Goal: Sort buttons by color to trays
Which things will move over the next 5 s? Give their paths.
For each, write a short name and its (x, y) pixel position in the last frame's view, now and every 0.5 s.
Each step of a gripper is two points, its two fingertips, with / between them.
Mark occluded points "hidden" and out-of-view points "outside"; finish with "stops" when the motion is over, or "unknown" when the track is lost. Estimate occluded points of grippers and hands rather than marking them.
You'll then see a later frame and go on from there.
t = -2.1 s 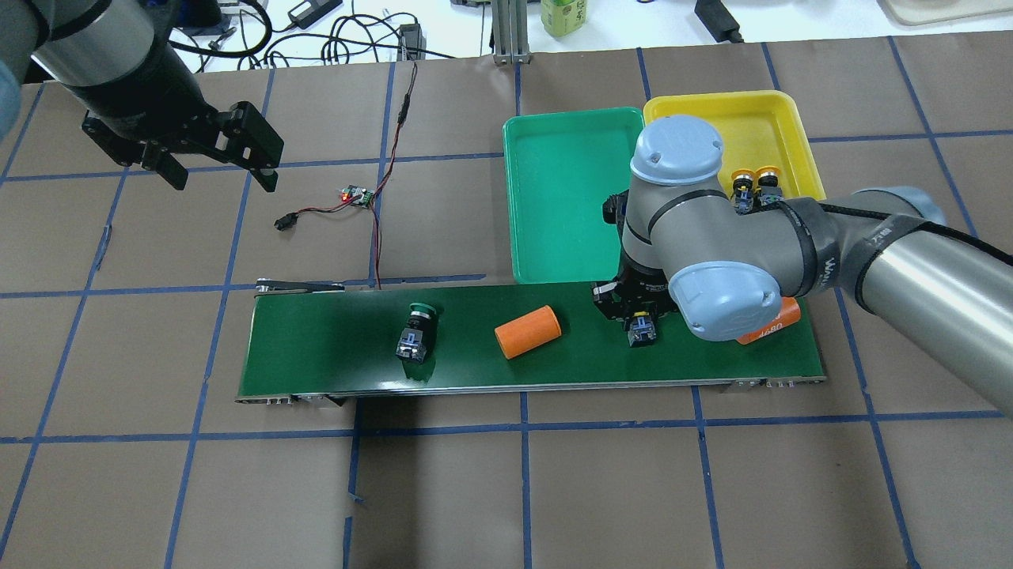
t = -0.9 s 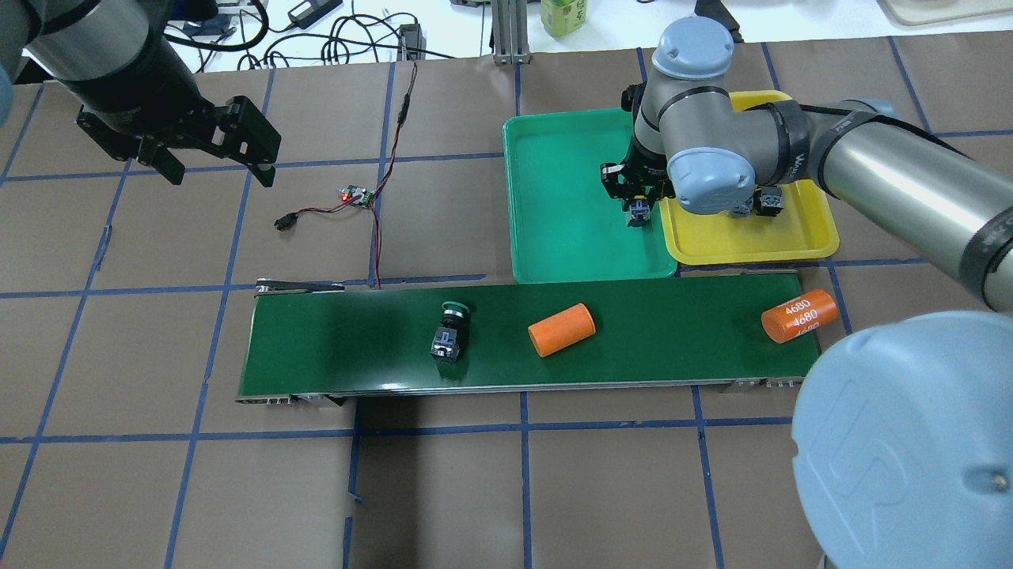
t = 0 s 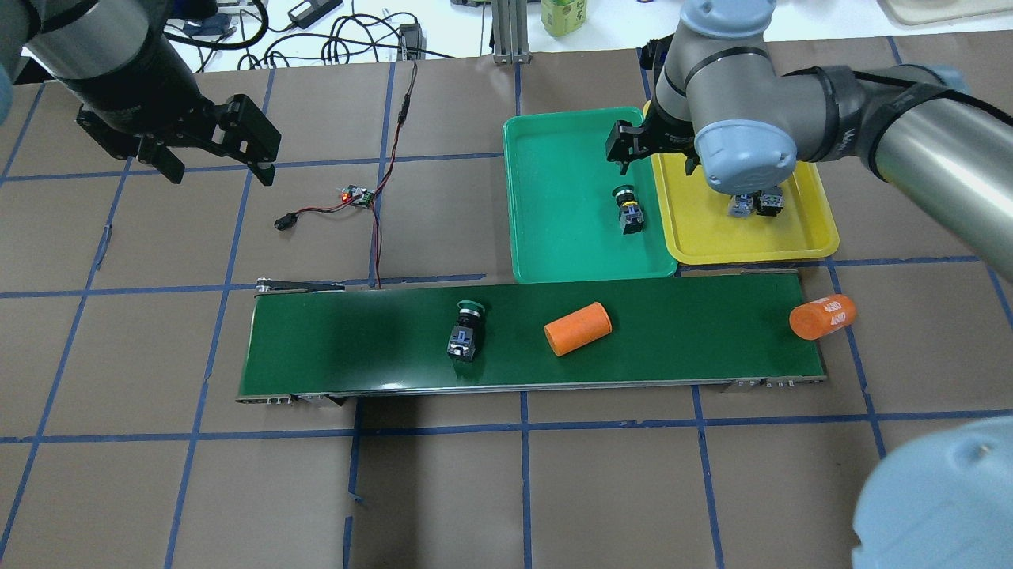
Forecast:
green push button with black body: (467, 329) (482, 329) (495, 329) (507, 329) (518, 328) (529, 327) (540, 327) (551, 327) (560, 326) (570, 326) (585, 326)
plain orange cylinder: (578, 329) (594, 327) (607, 327) (619, 327) (630, 326) (641, 326) (653, 326) (665, 326) (675, 325) (685, 324) (700, 324)
orange cylinder with white print: (823, 316) (861, 297) (867, 295) (867, 296) (867, 296) (867, 296) (867, 296) (867, 296) (867, 296) (867, 296) hidden
robot's right gripper: (652, 165)/(719, 167) (689, 197)/(772, 200) (694, 222)/(782, 226) (699, 243)/(785, 246) (699, 247)/(785, 251) (699, 254)/(784, 259) (697, 267)/(782, 271) (694, 285)/(779, 290) (690, 291)/(773, 296) (683, 300)/(763, 304) (667, 302)/(743, 308)

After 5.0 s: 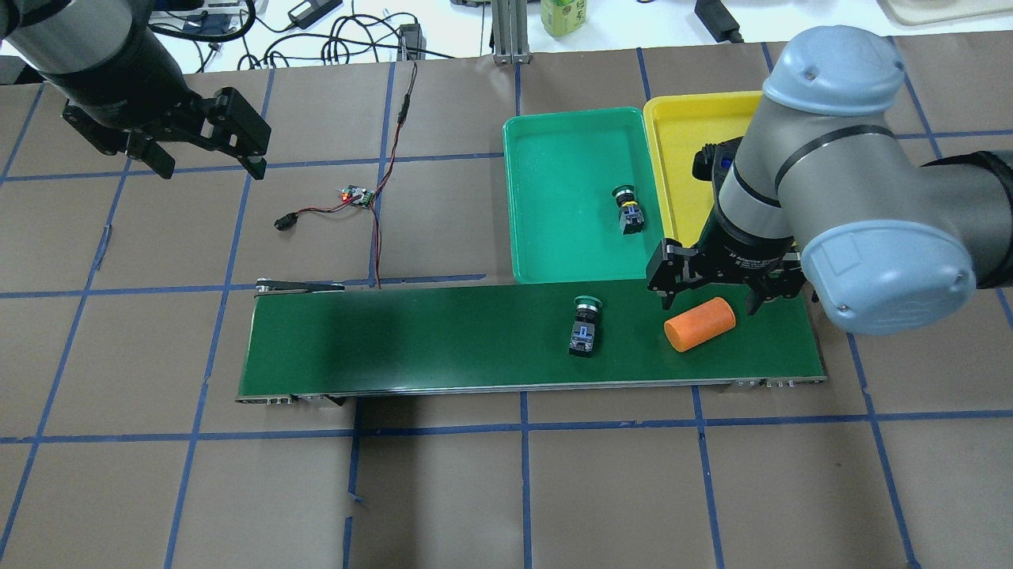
green push button with black body: (584, 326) (597, 326) (606, 325) (617, 324) (629, 324) (638, 326) hidden hidden hidden (605, 197) (605, 198)
plain orange cylinder: (700, 324) (712, 324) (719, 324) hidden hidden hidden hidden (779, 321) (791, 319) (804, 319) (829, 322)
robot's right gripper: (669, 303)/(745, 308) (629, 304)/(702, 312) (590, 324)/(659, 333) (588, 350)/(655, 357) (586, 343)/(651, 350) (608, 349)/(655, 353) (631, 313)/(655, 314) (617, 239)/(640, 241) (595, 196)/(616, 196) (589, 195)/(625, 196) (596, 189)/(659, 186)

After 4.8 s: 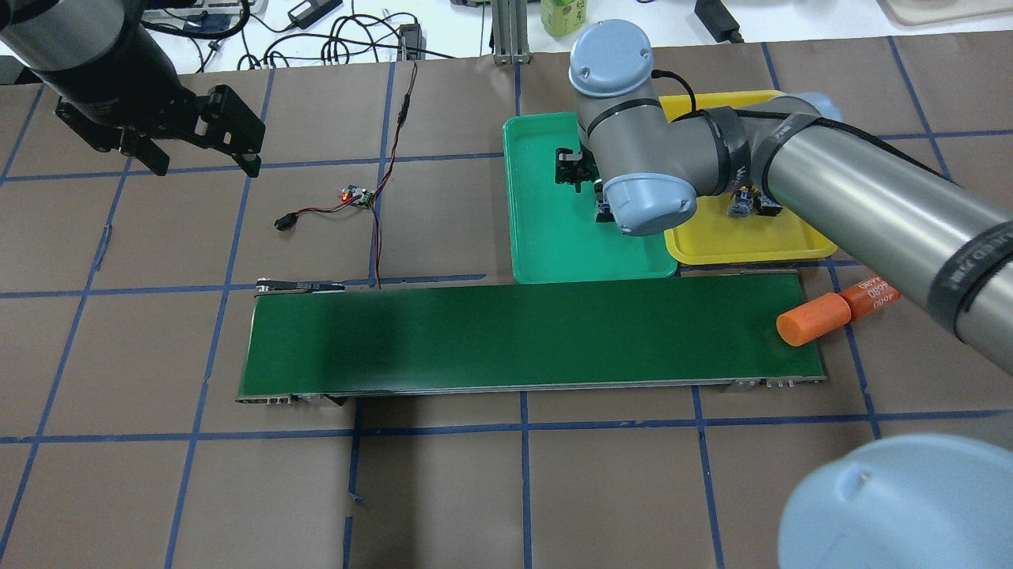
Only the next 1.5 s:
plain orange cylinder: (814, 318) (860, 329) (872, 329) (874, 329)
robot's right gripper: (584, 186)/(642, 184) (618, 194)/(691, 192) (670, 222)/(757, 228) (731, 231)/(824, 240)

